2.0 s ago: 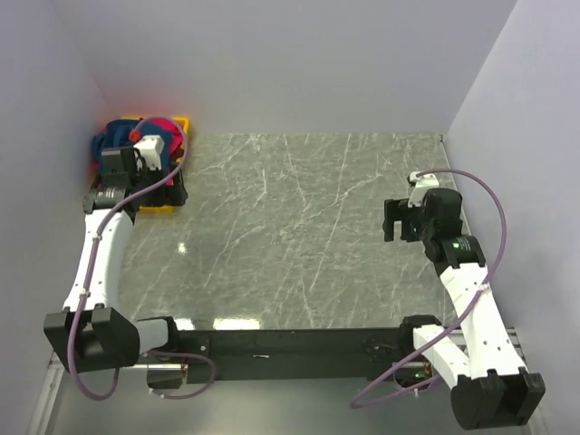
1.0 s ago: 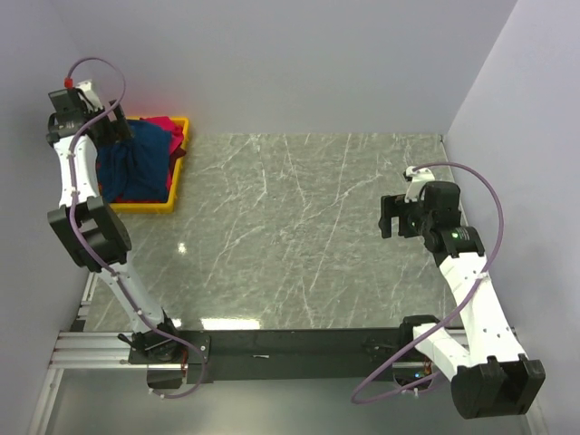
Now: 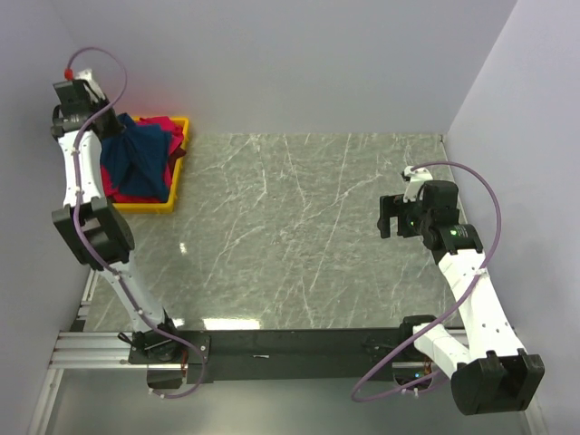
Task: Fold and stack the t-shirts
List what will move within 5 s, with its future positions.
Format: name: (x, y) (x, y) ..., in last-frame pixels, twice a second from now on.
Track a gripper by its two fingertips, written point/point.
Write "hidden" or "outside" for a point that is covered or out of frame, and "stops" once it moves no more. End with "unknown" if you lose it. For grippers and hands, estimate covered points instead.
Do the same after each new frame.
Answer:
dark blue t-shirt: (137, 158) (180, 109) (253, 192) (260, 215) (260, 216) (261, 216) (273, 207) (301, 171) (285, 199) (275, 242) (275, 242)
robot's left gripper: (123, 127)/(123, 127) (152, 44)/(152, 44) (188, 125)/(210, 127) (203, 211)/(222, 222) (259, 236)/(271, 259) (262, 247)/(268, 260) (227, 205)/(227, 205) (223, 89)/(223, 89) (200, 171)/(202, 172) (197, 203)/(210, 213) (214, 238)/(225, 242)
robot's right gripper: (379, 224)/(409, 219) (378, 224)/(408, 219) (376, 221)/(405, 215) (346, 224)/(368, 214) (313, 200)/(330, 195) (308, 205)/(319, 203) (343, 183)/(343, 183) (415, 106)/(415, 106) (342, 253)/(349, 238) (322, 206)/(328, 201) (329, 205)/(331, 204)

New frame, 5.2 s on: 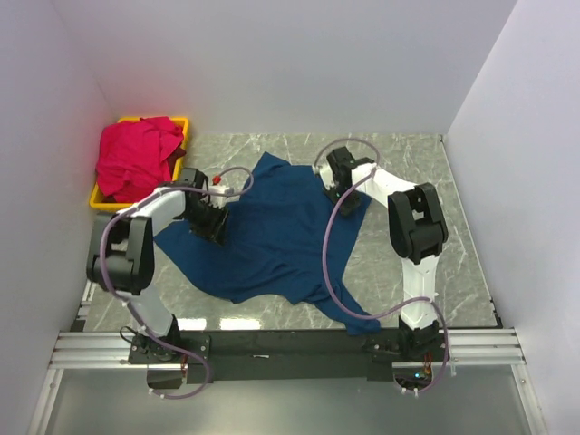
dark blue t-shirt: (275, 242) (287, 235) (289, 235) (305, 235) (328, 236) (328, 236) (317, 243) (303, 252) stops
robot's left gripper: (212, 241)/(223, 244) (223, 193)/(236, 197) (226, 205)/(242, 211) (223, 228)/(240, 234) (225, 224)/(242, 230) (247, 230)/(252, 232) (216, 254)/(216, 254) (201, 210)/(214, 217) (207, 195)/(224, 200) (207, 195)/(225, 200) (205, 188)/(224, 191)
robot's right gripper: (344, 217)/(346, 215) (352, 272)/(353, 270) (334, 208)/(336, 207) (353, 221)/(355, 220) (394, 225)/(396, 224) (372, 219)/(372, 218) (372, 248)/(372, 248) (375, 197)/(378, 195) (361, 184)/(368, 181) (358, 188)/(365, 186) (362, 187)/(362, 187)

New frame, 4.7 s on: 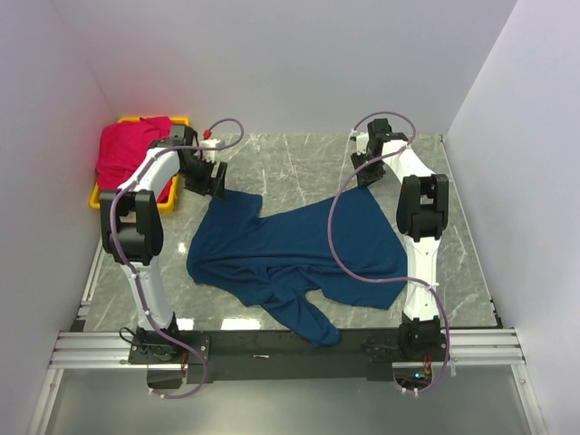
dark blue t-shirt: (301, 254) (301, 254) (301, 251) (304, 239) (295, 197) (295, 190) (310, 240) (299, 240) (292, 218) (297, 210) (297, 209)
robot's left gripper: (207, 195)/(225, 199) (205, 186)/(222, 188) (213, 191)/(224, 193) (219, 188)/(219, 188) (183, 105)/(183, 105) (106, 123)/(106, 123) (82, 105)/(82, 105) (187, 132)/(187, 132) (208, 115)/(233, 120) (196, 154)/(209, 157) (210, 222)/(213, 223)
robot's right gripper: (359, 187)/(364, 186) (361, 187)/(361, 187) (362, 185)/(362, 185) (365, 178)/(365, 178) (418, 115)/(418, 115) (507, 130)/(507, 130) (534, 116)/(534, 116) (397, 153)/(397, 153) (384, 134)/(398, 131) (389, 170)/(397, 167) (391, 220)/(392, 220)

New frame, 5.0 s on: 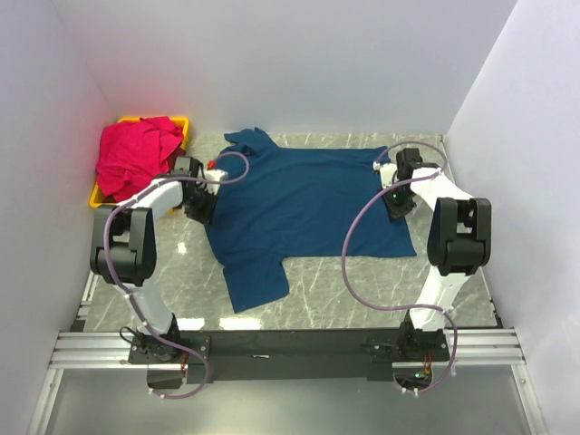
dark blue t-shirt: (297, 209) (298, 211) (298, 211) (293, 227) (289, 237) stops
robot's left gripper: (210, 224)/(212, 225) (198, 256)/(198, 256) (222, 204)/(224, 205) (209, 242)/(210, 242) (193, 208)/(205, 213) (210, 188)/(222, 190) (216, 194)/(230, 196) (218, 200)/(233, 203) stops
robot's right gripper: (391, 222)/(392, 221) (397, 246)/(398, 245) (389, 221)/(390, 221) (389, 239)/(390, 238) (384, 221)/(387, 220) (369, 183)/(371, 182) (364, 158)/(371, 158) (362, 164)/(369, 164) (364, 164)/(368, 164) (366, 163)/(366, 163) (372, 158)/(380, 158)

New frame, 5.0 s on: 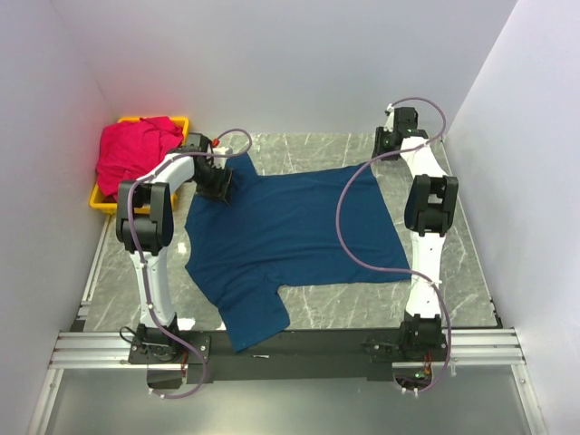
robot's left gripper: (216, 201)/(230, 203) (216, 201)/(230, 203) (216, 200)/(230, 203) (216, 199)/(229, 201) (214, 198)/(228, 200) (214, 198)/(228, 200) (213, 197)/(227, 199) (209, 199)/(224, 201) (198, 210)/(213, 214) (198, 220)/(213, 223) (196, 230)/(209, 234)
robot's right gripper: (371, 158)/(379, 159) (366, 162)/(373, 163) (365, 165)/(368, 166) (368, 158)/(368, 158) (365, 158)/(373, 159) (366, 164)/(366, 164) (372, 156)/(372, 156) (375, 151)/(385, 152) (377, 208)/(381, 207) (383, 238)/(385, 236) (383, 241)/(387, 239)

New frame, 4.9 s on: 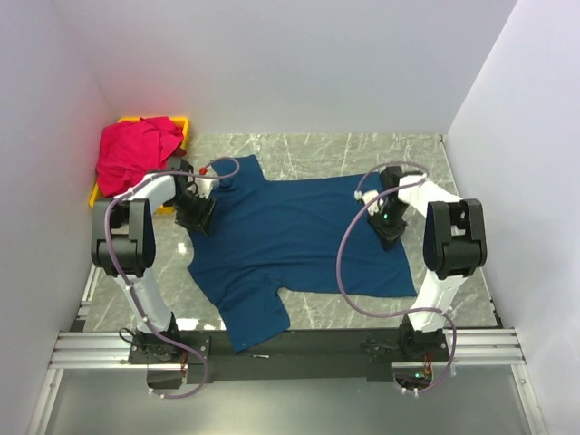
robot's left gripper: (196, 231)/(209, 235) (205, 153)/(220, 154) (204, 166)/(217, 165) (205, 165)/(217, 163) (212, 164)/(222, 163) (218, 160)/(218, 160) (212, 128)/(212, 128) (209, 140)/(209, 140) (206, 171)/(206, 171) (210, 211)/(210, 211) (210, 223)/(223, 229)
robot's right gripper: (385, 249)/(388, 247) (389, 159)/(394, 158) (384, 162)/(389, 163) (376, 173)/(381, 173) (370, 175)/(373, 175) (371, 174)/(371, 174) (380, 154)/(380, 154) (385, 155)/(385, 155) (386, 163)/(386, 163) (387, 180)/(387, 180) (386, 189)/(386, 189)

